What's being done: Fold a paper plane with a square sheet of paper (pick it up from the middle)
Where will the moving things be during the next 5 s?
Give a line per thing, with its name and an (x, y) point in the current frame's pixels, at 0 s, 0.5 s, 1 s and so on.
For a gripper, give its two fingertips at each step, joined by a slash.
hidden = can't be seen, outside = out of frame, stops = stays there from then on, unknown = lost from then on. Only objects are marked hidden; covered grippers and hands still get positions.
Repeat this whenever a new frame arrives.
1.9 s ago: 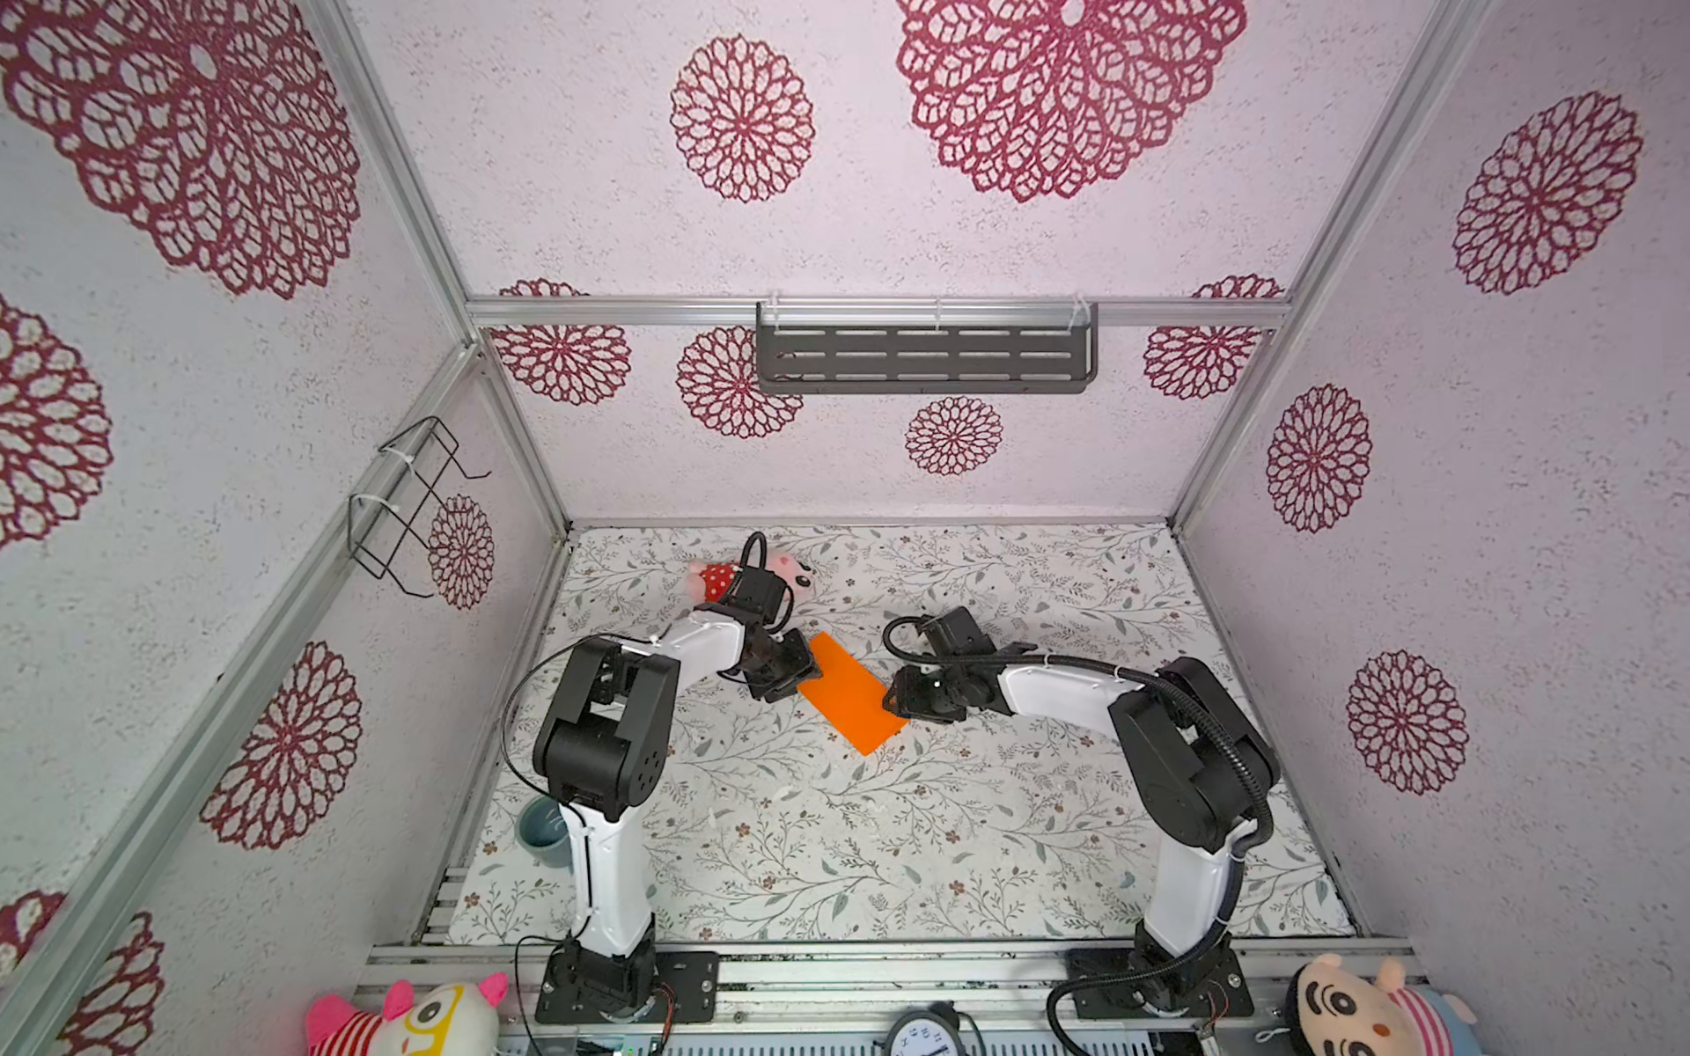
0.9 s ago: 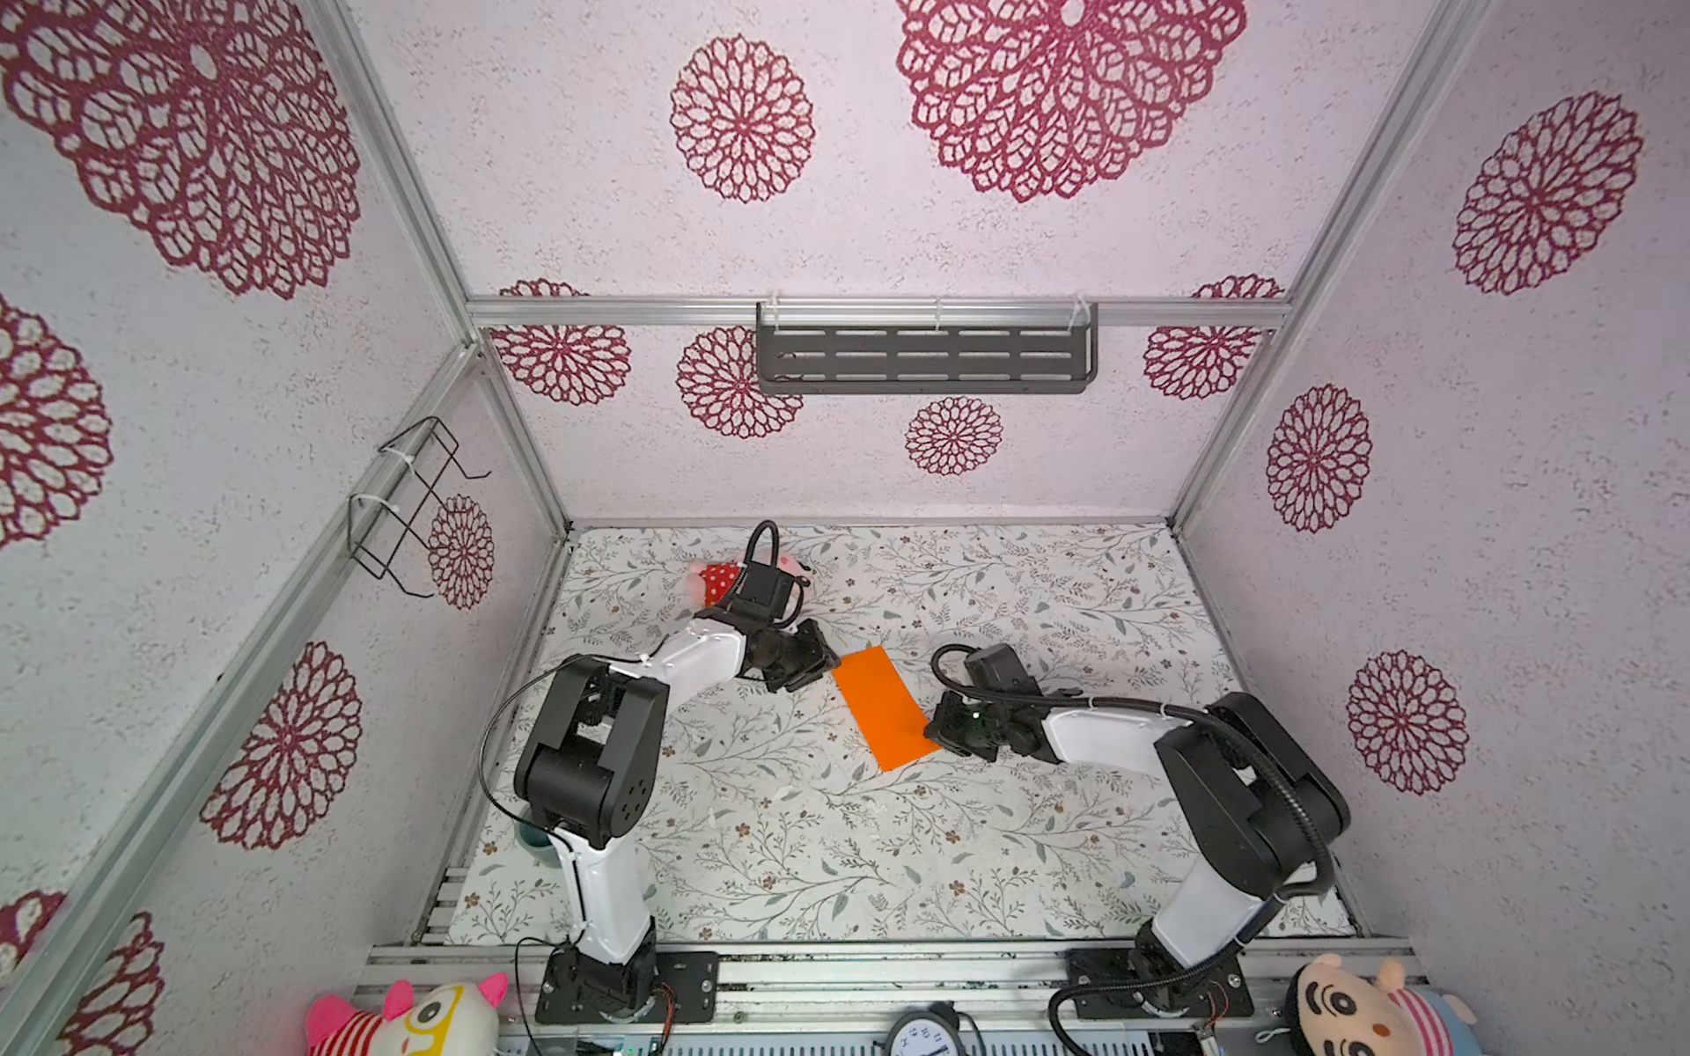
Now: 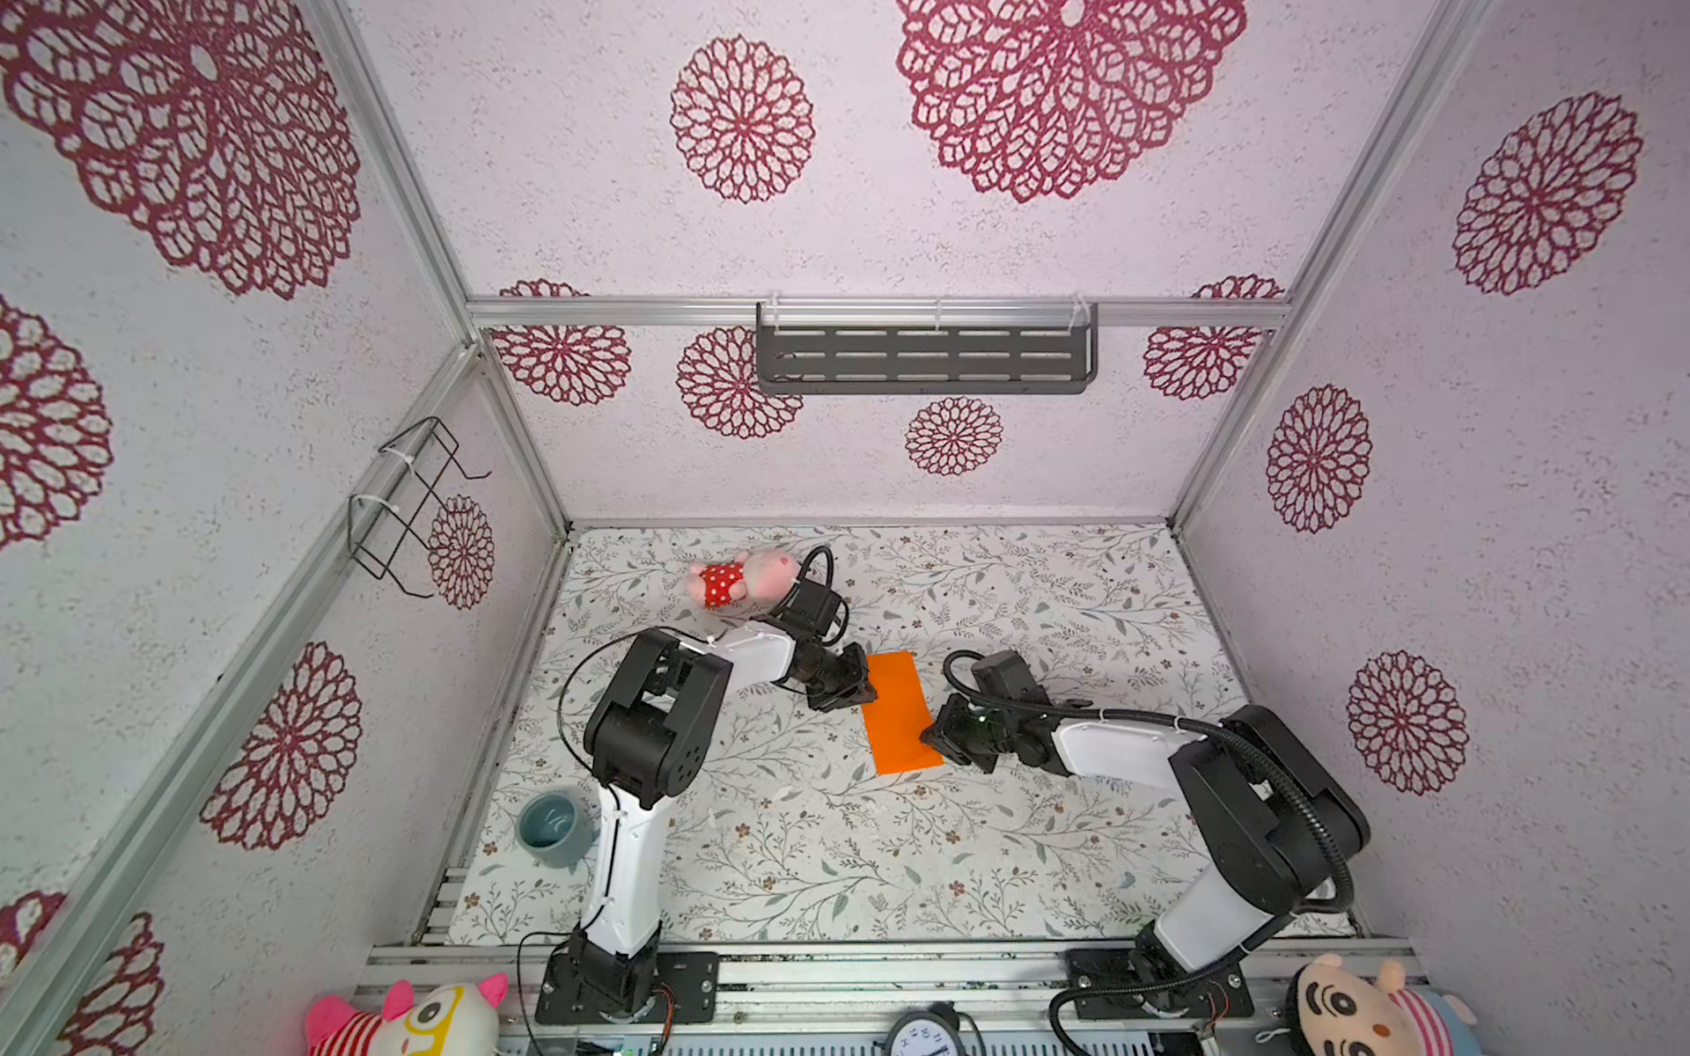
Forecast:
robot's right gripper: (921, 736)/(926, 739) (905, 723)/(906, 724) (893, 717)/(894, 718) (894, 717)/(895, 718) (893, 717)/(894, 717) (896, 718)/(897, 718) (895, 717)/(897, 719) (885, 706)/(898, 718) (884, 706)/(898, 718) (893, 717)/(897, 720) (894, 717)/(897, 720)

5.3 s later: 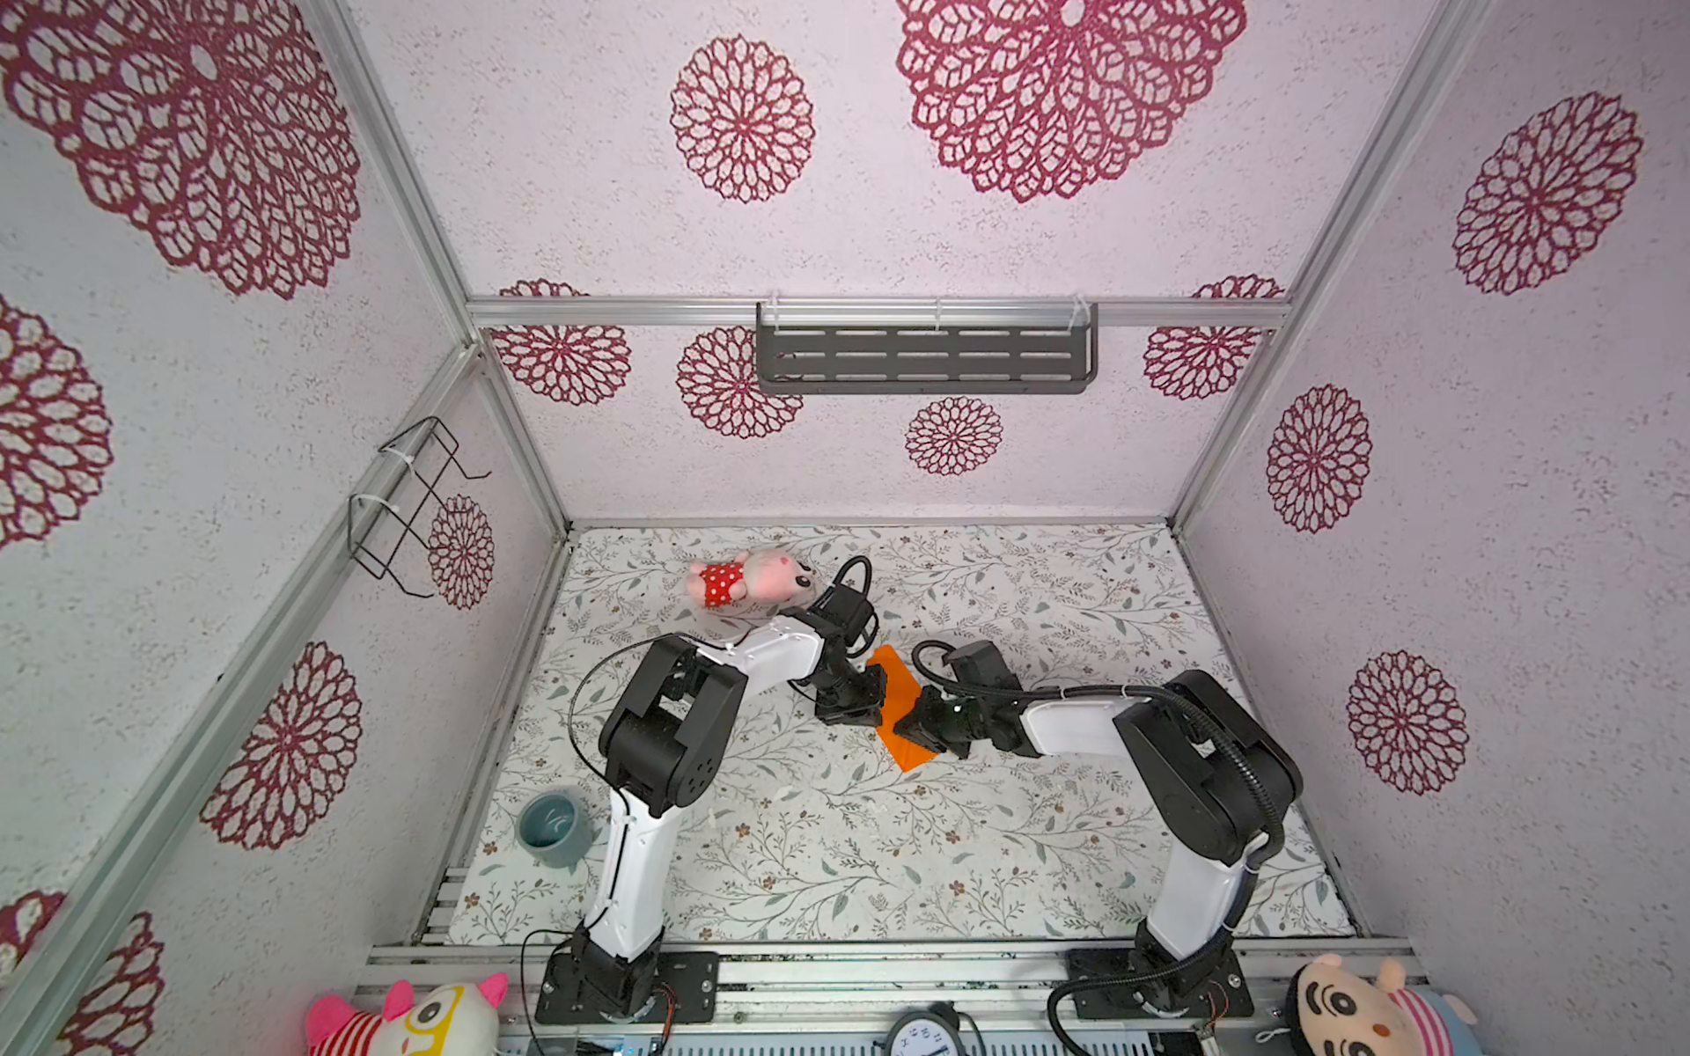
robot's right gripper: (894, 729)/(897, 731) (895, 749)/(897, 750) (903, 767)/(906, 768) (893, 713)/(896, 714) (910, 724)/(913, 725) (908, 707)/(910, 707) (906, 710)/(908, 711) (914, 700)/(917, 701) (910, 701)/(912, 702) (929, 693)/(932, 694) (910, 697)/(912, 697)

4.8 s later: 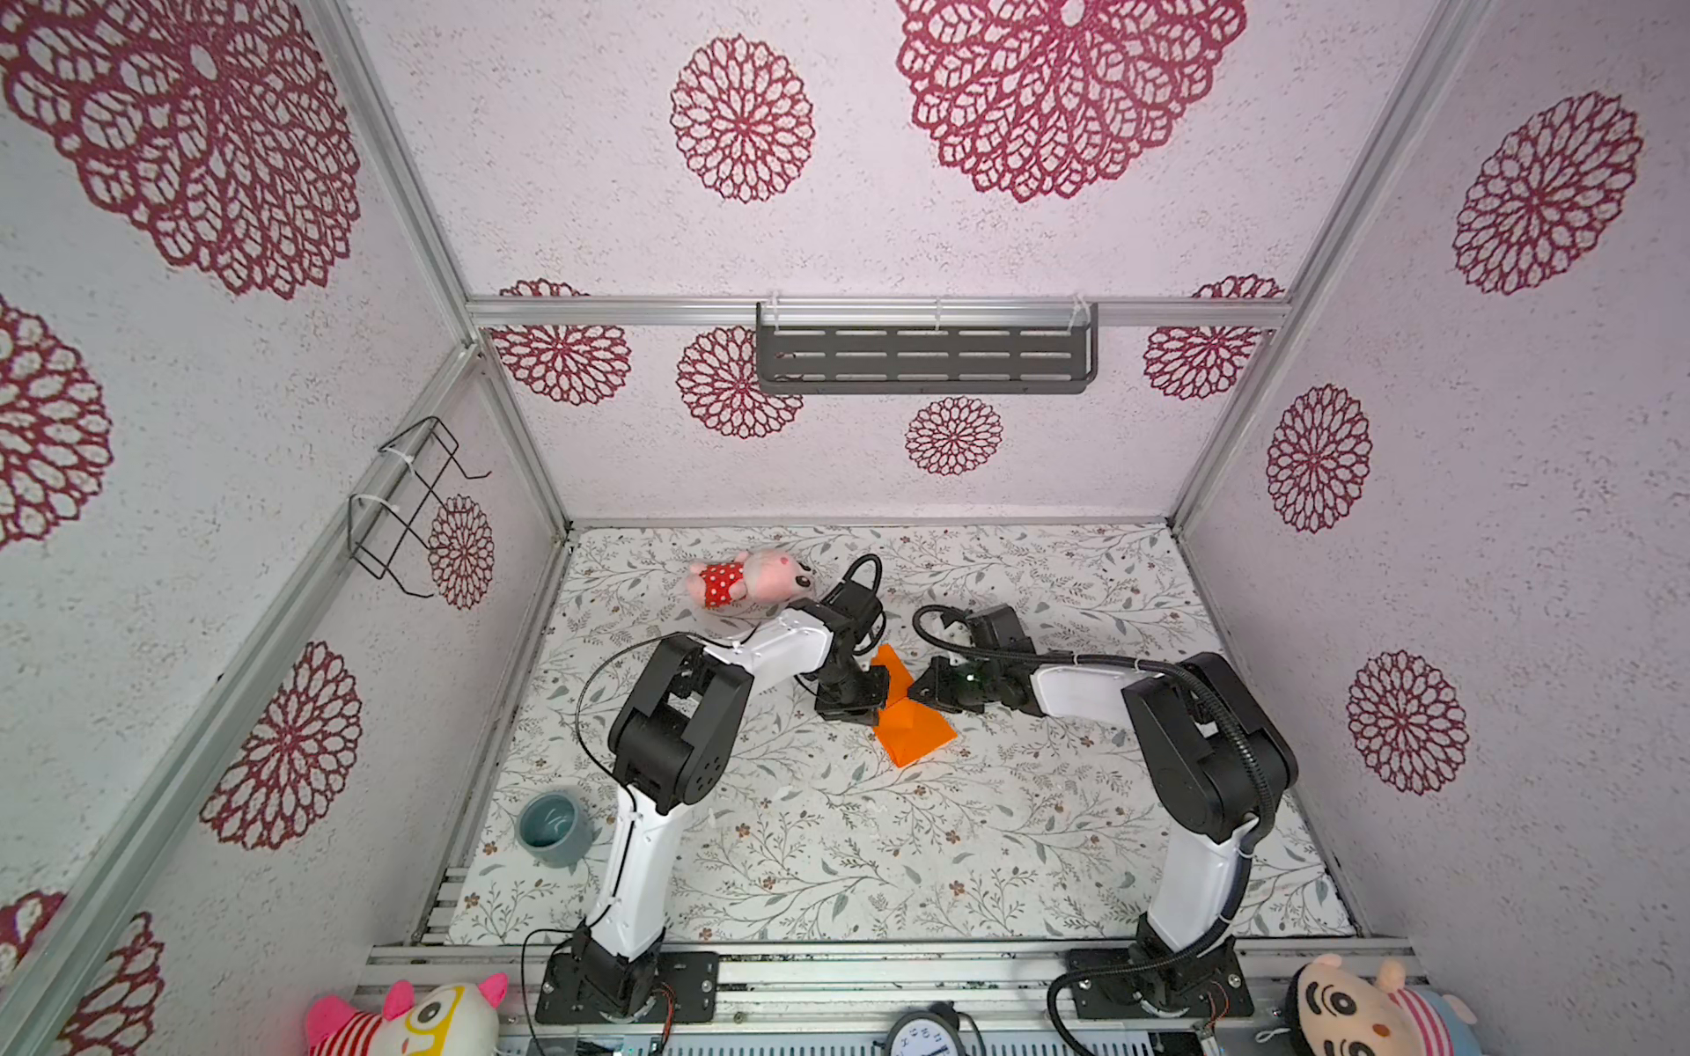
robot's left gripper: (873, 722)/(874, 722) (874, 713)/(879, 712) (874, 696)/(888, 690) (877, 740)/(883, 738) (869, 744)/(872, 744) (865, 750)/(866, 750) (859, 757)/(860, 757) (848, 765)/(849, 765) (847, 731)/(848, 731) (864, 744)/(864, 744) (862, 748)/(862, 748)
robot's right gripper: (908, 692)/(911, 693) (914, 706)/(916, 707) (902, 716)/(903, 718) (902, 716)/(904, 718) (902, 717)/(904, 718) (902, 717)/(904, 718) (901, 715)/(902, 717) (900, 714)/(901, 716) (899, 714)/(901, 715) (896, 713)/(898, 715) (881, 718)/(883, 719)

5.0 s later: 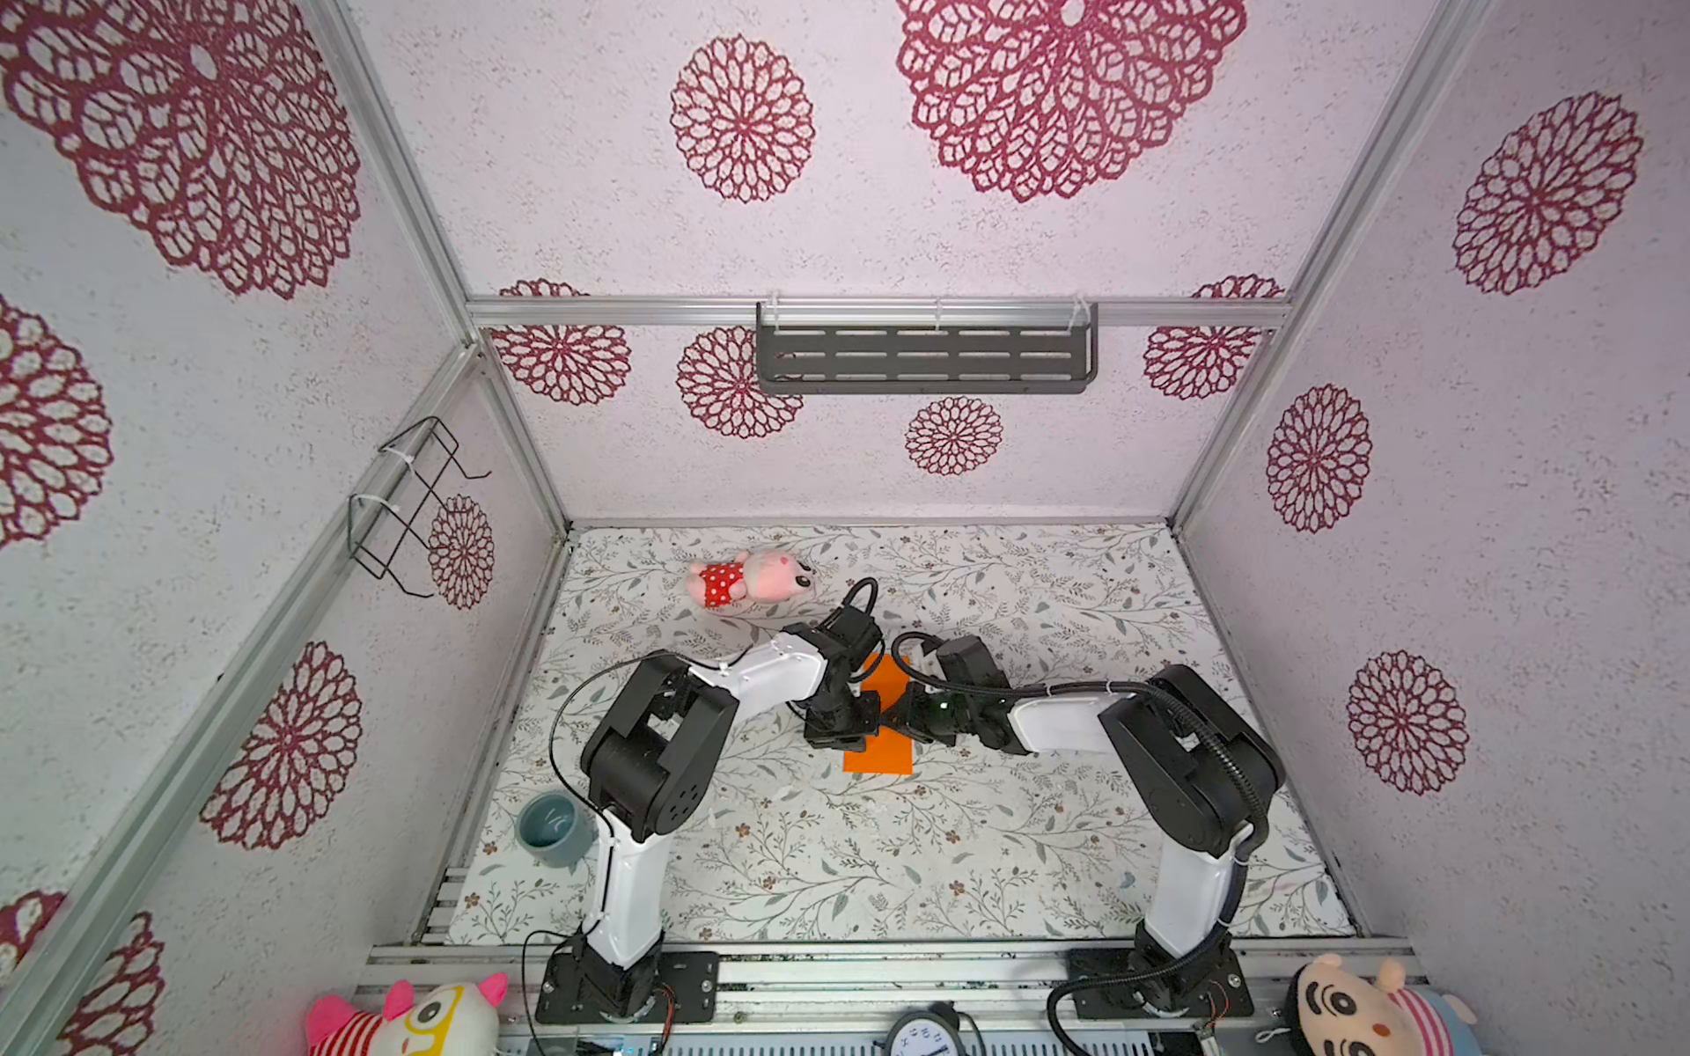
robot's left gripper: (862, 748)/(862, 748) (862, 748)/(863, 748) (855, 707)/(874, 702) (844, 719)/(866, 711) (846, 727)/(851, 725) (845, 729)/(847, 728) (841, 722)/(854, 717) (843, 723)/(854, 719) (845, 730)/(851, 728) (845, 730)/(848, 729) (840, 722)/(862, 712)
robot's right gripper: (881, 718)/(883, 719) (916, 703)/(918, 705) (908, 698)/(924, 709) (886, 707)/(902, 724) stops

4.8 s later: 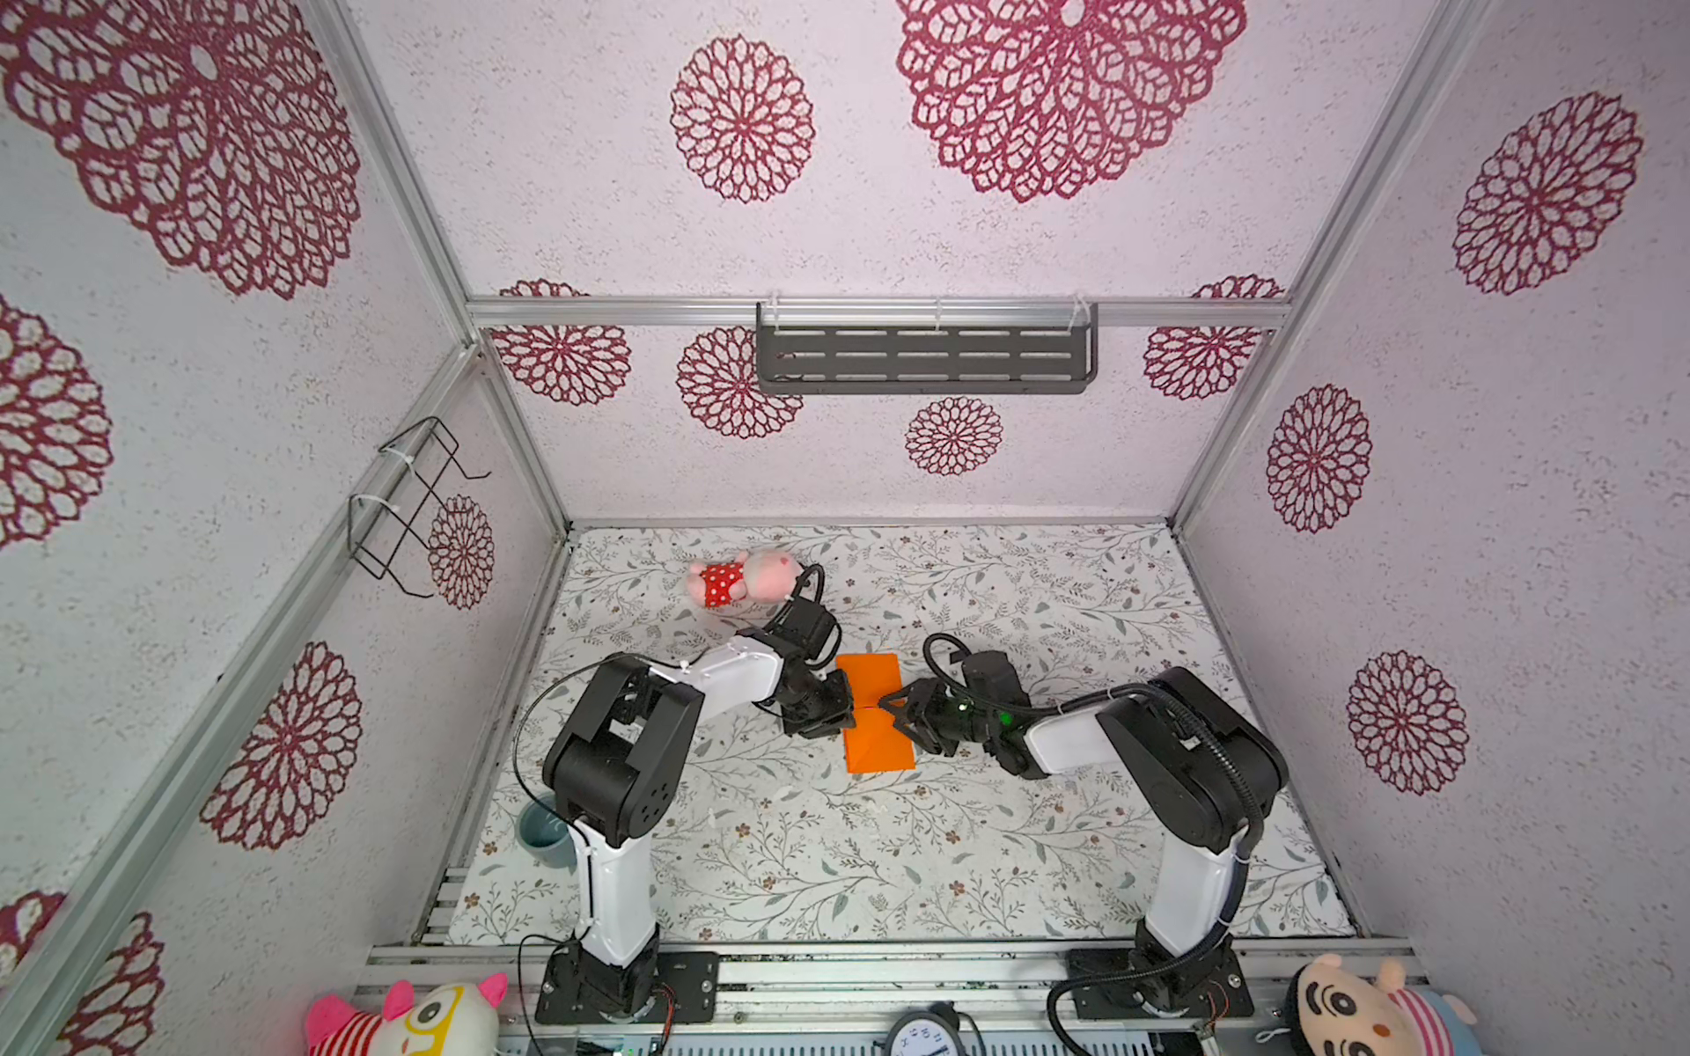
orange paper: (877, 713) (877, 713) (877, 710) (877, 706) (877, 700) (875, 700) (873, 694) (871, 684) (871, 676) hidden hidden
robot's left gripper: (840, 729)/(854, 723) (849, 727)/(868, 716) (870, 716)/(870, 716) (871, 696)/(872, 696) (864, 699)/(865, 698) (860, 705)/(860, 705) (834, 729)/(865, 700) (865, 721)/(885, 692) (872, 707)/(877, 700) (847, 679)/(849, 678) (803, 687)/(805, 687)
robot's right gripper: (880, 702)/(893, 722) (883, 699)/(898, 717) (889, 699)/(905, 717) (882, 690)/(898, 712) (880, 686)/(888, 702) (880, 697)/(885, 704) (884, 694)/(885, 695) (883, 679)/(883, 681) (883, 678)/(885, 684) (924, 655)/(946, 681) (989, 638)/(1029, 660)

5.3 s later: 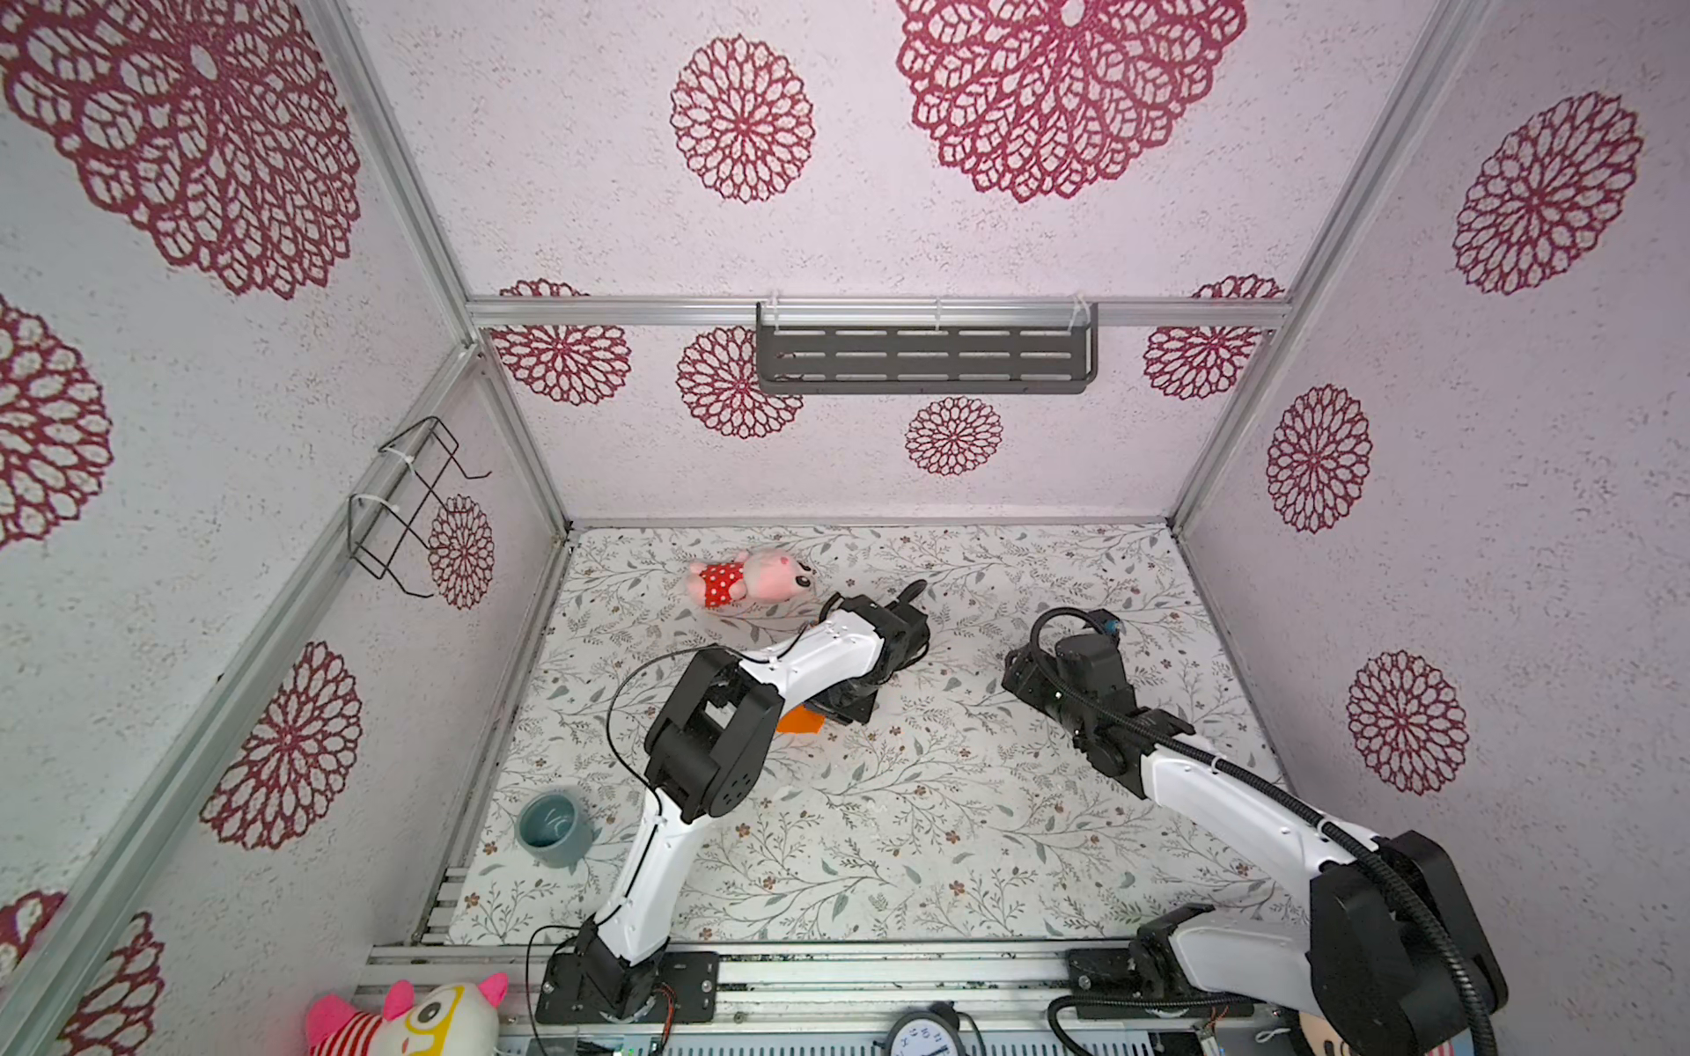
orange paper: (816, 686) (824, 689) (821, 686) (844, 693) (866, 700) (869, 702) (869, 700) stops
robot's left gripper: (809, 706)/(824, 712) (809, 705)/(864, 710) (709, 700)/(767, 673) (705, 698)/(759, 666) (749, 713)/(797, 678) (809, 727)/(841, 703) (829, 715)/(850, 699) (842, 706)/(856, 695) (851, 700)/(852, 699) stops
robot's right gripper: (1009, 657)/(1049, 680) (989, 670)/(1023, 691) (808, 680)/(830, 685) (805, 706)/(828, 708) (874, 707)/(898, 706) (878, 696)/(897, 701) (880, 696)/(898, 701) (882, 695)/(900, 699) (887, 693)/(919, 693) (855, 728)/(884, 701) (856, 733)/(876, 709)

